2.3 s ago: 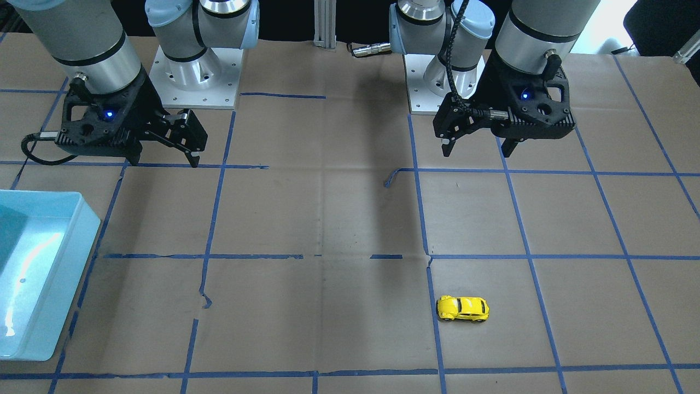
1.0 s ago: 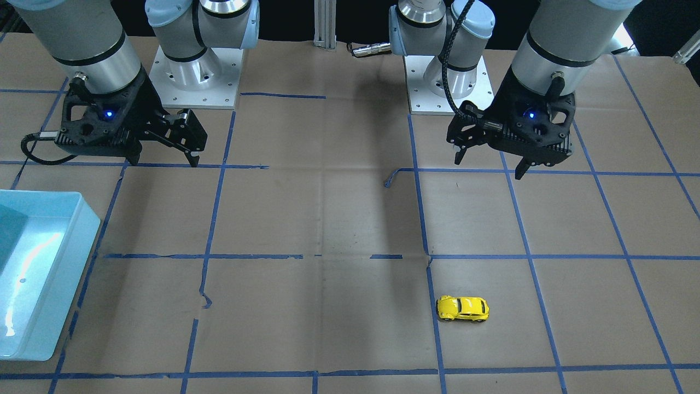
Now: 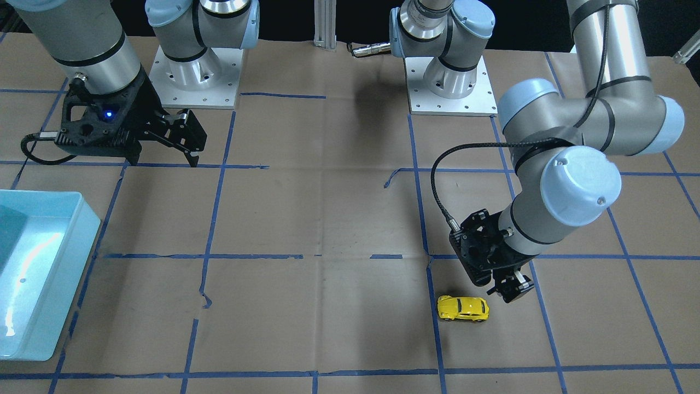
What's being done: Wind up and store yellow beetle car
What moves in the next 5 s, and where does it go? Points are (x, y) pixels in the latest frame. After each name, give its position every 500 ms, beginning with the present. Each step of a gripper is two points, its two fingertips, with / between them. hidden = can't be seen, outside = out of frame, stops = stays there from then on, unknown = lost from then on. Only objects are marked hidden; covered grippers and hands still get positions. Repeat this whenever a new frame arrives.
yellow beetle toy car: (463, 309) (463, 309) (462, 309) (462, 309) (460, 309) (456, 309) (453, 310) (455, 310) (461, 310) (470, 311) (479, 312)
robot's left gripper: (491, 288)/(466, 248) (473, 322)/(465, 280) (471, 328)/(469, 287) (468, 322)/(467, 295) (463, 318)/(462, 299) (457, 318)/(456, 300) (458, 318)/(457, 300) (459, 318)/(458, 300) (462, 318)/(462, 300) (474, 319)/(473, 301) (484, 320)/(482, 302)

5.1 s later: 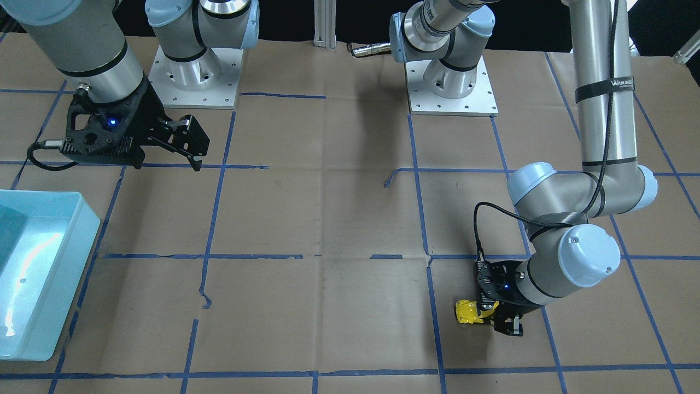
yellow beetle toy car: (481, 312) (461, 311) (440, 310) (385, 309) (286, 309) (245, 309) (224, 310) stops
robot's left gripper: (486, 320)/(484, 302) (489, 320)/(487, 302) (495, 325)/(487, 286) (482, 270)/(457, 227) (500, 197)/(448, 175) (511, 165)/(455, 164) (502, 157)/(447, 154) stops
robot's right gripper: (197, 167)/(143, 165) (198, 165)/(144, 163) (199, 165)/(146, 163) (199, 166)/(146, 164) (198, 165)/(144, 164) (198, 157)/(143, 171) (194, 154)/(150, 187) (191, 190)/(162, 233) (209, 239)/(192, 284) (214, 271)/(209, 315) (225, 281)/(221, 323)

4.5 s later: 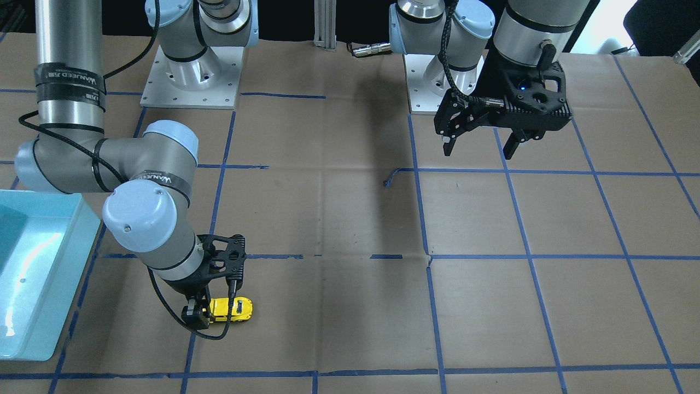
yellow beetle toy car: (224, 310) (224, 310) (224, 310) (218, 307) (205, 302) (165, 291) (93, 273) (44, 262) (21, 259) (2, 256) (1, 258)
robot's right gripper: (215, 272)/(210, 316) (225, 281)/(222, 323) (228, 283)/(223, 325) (226, 289)/(221, 319) (216, 293)/(212, 311) (164, 276)/(157, 295) (88, 256)/(80, 275) (29, 246)/(19, 265) outside outside (1, 248)/outside

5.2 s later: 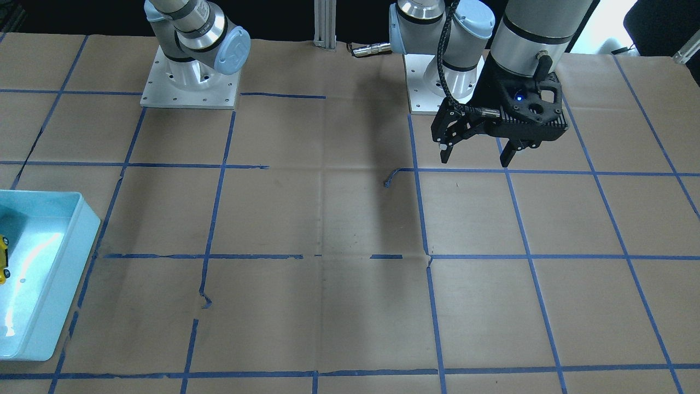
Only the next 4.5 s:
yellow beetle toy car: (0, 259) (18, 256) (31, 254) stops
robot's right gripper: outside (17, 253)/outside (32, 251)/(15, 249) (28, 254)/outside (5, 243)/outside (28, 219)/outside (122, 174)/(63, 167) (180, 159)/(123, 154) (191, 148)/(135, 143) (196, 143)/(141, 138)

